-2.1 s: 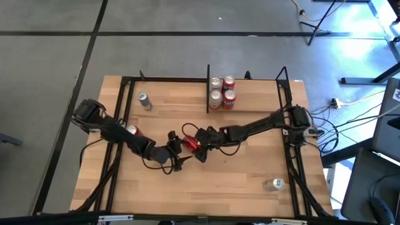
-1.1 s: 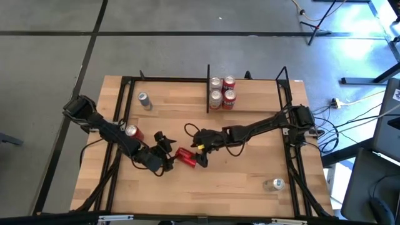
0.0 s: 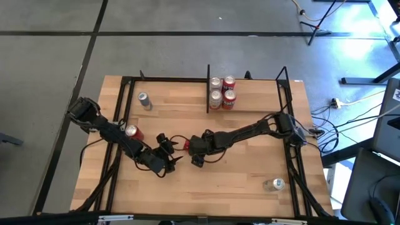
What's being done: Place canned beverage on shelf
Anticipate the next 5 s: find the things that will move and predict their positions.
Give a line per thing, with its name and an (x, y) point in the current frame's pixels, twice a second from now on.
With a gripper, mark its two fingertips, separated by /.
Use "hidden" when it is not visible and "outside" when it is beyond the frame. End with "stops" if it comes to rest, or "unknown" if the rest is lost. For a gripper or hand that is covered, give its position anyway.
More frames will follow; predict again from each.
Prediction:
red soda can: (193, 147) (192, 146) (196, 144) (194, 149) (189, 154) (191, 154) (193, 154) (195, 156) (197, 158) stops
robot's left gripper: (179, 144)/(183, 156) (179, 145)/(183, 157) (179, 145)/(183, 158) (179, 143)/(183, 155) (180, 144)/(183, 156) (181, 146)/(184, 158) (181, 146)/(184, 157) (180, 150)/(182, 160) (184, 156)/(185, 166) (187, 156)/(189, 167) (186, 148)/(190, 157)
robot's right gripper: (194, 156)/(200, 143) (196, 152)/(199, 142) (195, 150)/(199, 140) (190, 154)/(193, 144) (185, 160)/(187, 149) (185, 160)/(187, 149) (186, 161)/(188, 148) (194, 164)/(194, 151) (211, 161)/(211, 148) (199, 154)/(202, 140) (203, 159)/(205, 146)

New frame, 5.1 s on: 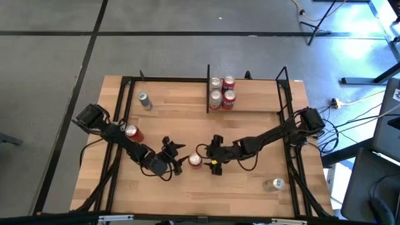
red soda can: (195, 161) (195, 161) (195, 160) (194, 160) (198, 154) (209, 141) (242, 104) (248, 90) (244, 88) stops
robot's left gripper: (186, 146)/(190, 155) (180, 147)/(183, 157) (179, 148)/(182, 158) stops
robot's right gripper: (203, 162)/(205, 149) (205, 167)/(206, 153) (198, 169)/(197, 154) (193, 166)/(192, 152) (191, 166)/(191, 153) (203, 148)/(205, 136) (237, 106)/(244, 97) (245, 87)/(252, 82) (239, 87)/(245, 82) (238, 86)/(245, 81) (239, 84)/(249, 76)

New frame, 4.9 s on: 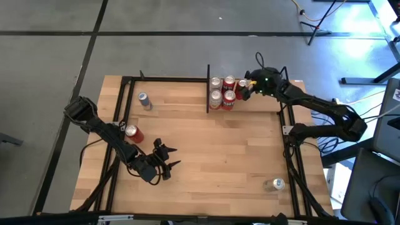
red soda can: (134, 134) (134, 134) (134, 134) (134, 134) (134, 134) (134, 134) hidden (146, 143) (174, 159) hidden hidden
robot's left gripper: (178, 150)/(181, 160) (177, 152)/(178, 163) (170, 128)/(173, 144) (154, 117)/(161, 131) (127, 120)/(140, 128) (126, 125)/(139, 134) (128, 129)/(138, 137) (141, 133)/(146, 142) (170, 146)/(170, 157) (190, 157)/(186, 168) (191, 158)/(186, 172)
robot's right gripper: (237, 86)/(248, 78) (233, 101)/(239, 88) (219, 124)/(223, 109) (210, 131)/(214, 115) (208, 131)/(212, 116) (208, 131)/(212, 116) (208, 132)/(212, 117) (209, 137)/(211, 122) (217, 164)/(214, 147) stops

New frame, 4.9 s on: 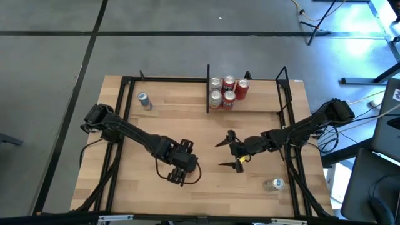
red soda can: hidden hidden hidden (186, 166) (186, 166) (186, 166) (195, 158) (210, 144) (231, 121) (244, 106) (244, 101)
robot's left gripper: (191, 158)/(186, 171) (188, 156)/(184, 172) (169, 160)/(171, 176) (172, 163)/(175, 178) (172, 162)/(175, 177) (172, 162)/(175, 177) (172, 163)/(174, 178) (172, 163)/(175, 178) stops
robot's right gripper: (218, 163)/(215, 147) (217, 163)/(214, 147) (207, 168)/(205, 151) (194, 170)/(192, 153) (186, 174)/(183, 158) (183, 173)/(181, 160) (186, 171)/(184, 158) (210, 150)/(211, 138) (235, 119)/(240, 110) (240, 103)/(247, 97) (239, 99)/(247, 94)

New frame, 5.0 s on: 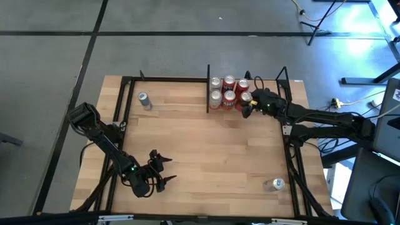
robot's left gripper: (173, 161)/(176, 175) (173, 160)/(176, 175) (173, 160)/(176, 175) (173, 161)/(176, 175) (175, 162)/(178, 177) (174, 166)/(177, 181) (173, 168)/(175, 183) (175, 165)/(177, 180) stops
robot's right gripper: (239, 99)/(247, 94) (237, 99)/(245, 93) (235, 98)/(245, 90) (238, 107)/(247, 97) (247, 143)/(252, 129) (260, 167)/(268, 157) (271, 182)/(281, 174) (271, 185)/(281, 177) (271, 183)/(282, 175) (271, 189)/(283, 181) (271, 186)/(276, 179)

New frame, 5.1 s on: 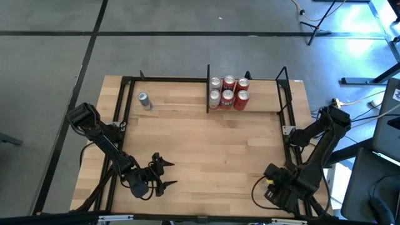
slim white and silver can: (271, 184) (231, 174) hidden hidden hidden (226, 174) stops
robot's left gripper: (175, 165)/(177, 180) (176, 165)/(178, 180) (177, 166)/(179, 181) (176, 167)/(178, 182) (178, 165)/(180, 180) (191, 158)/(195, 173) (210, 149)/(214, 163) (217, 155)/(219, 170) (216, 163)/(217, 178) (208, 150)/(213, 164) (217, 154)/(220, 169)
robot's right gripper: (269, 185)/(274, 179) (234, 177)/(234, 168) (229, 176)/(226, 167) (227, 180)/(223, 169) (233, 181)/(231, 167) (245, 193)/(246, 179) (229, 201)/(230, 187) (223, 195)/(225, 181) (227, 190)/(228, 176) (228, 200)/(228, 186) (224, 194)/(224, 180)

